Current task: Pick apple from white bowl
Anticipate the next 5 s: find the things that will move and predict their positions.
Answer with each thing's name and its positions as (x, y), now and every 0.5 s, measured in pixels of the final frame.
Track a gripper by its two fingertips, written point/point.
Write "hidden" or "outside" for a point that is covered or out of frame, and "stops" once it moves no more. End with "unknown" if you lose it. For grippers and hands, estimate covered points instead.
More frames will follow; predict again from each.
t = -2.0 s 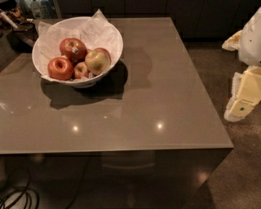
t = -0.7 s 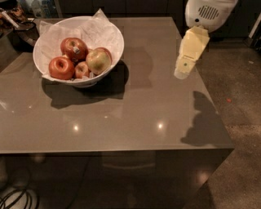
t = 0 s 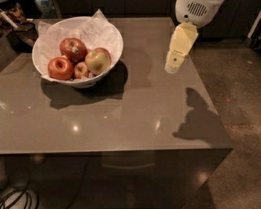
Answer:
robot gripper: (170, 71)/(171, 41) (160, 68)/(161, 38) (148, 65)/(148, 36) (134, 62)/(135, 34) (128, 60)/(129, 33) (118, 62)/(119, 35) (109, 65)/(111, 38) (106, 65)/(109, 38) (104, 65)/(107, 39) (103, 66)/(107, 40) (102, 67)/(107, 42)

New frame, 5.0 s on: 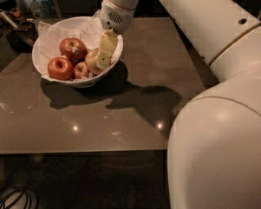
robot gripper: (102, 67)/(107, 42) (101, 70)/(107, 44) (99, 71)/(106, 45) (97, 72)/(104, 46) (96, 72)/(102, 46) (96, 72)/(102, 46) (96, 72)/(102, 46) (96, 72)/(103, 46) (96, 72)/(103, 46) (96, 72)/(103, 47) (98, 73)/(106, 49)

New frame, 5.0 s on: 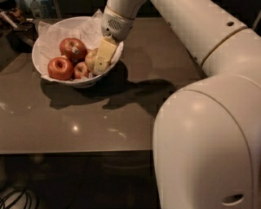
yellow-green apple: (98, 62) (98, 62) (98, 62) (98, 62) (99, 62) (98, 63) (96, 63) (96, 62) (93, 58) (92, 53) (87, 46)
robot gripper: (98, 73)/(106, 49) (97, 72)/(107, 50) (93, 70)/(106, 50) (91, 69)/(104, 50) (90, 69)/(104, 50) (92, 69)/(103, 53) (91, 69)/(101, 56) (91, 68)/(100, 54) (89, 64)/(98, 51) (87, 59)/(97, 45) (85, 54)/(92, 38)

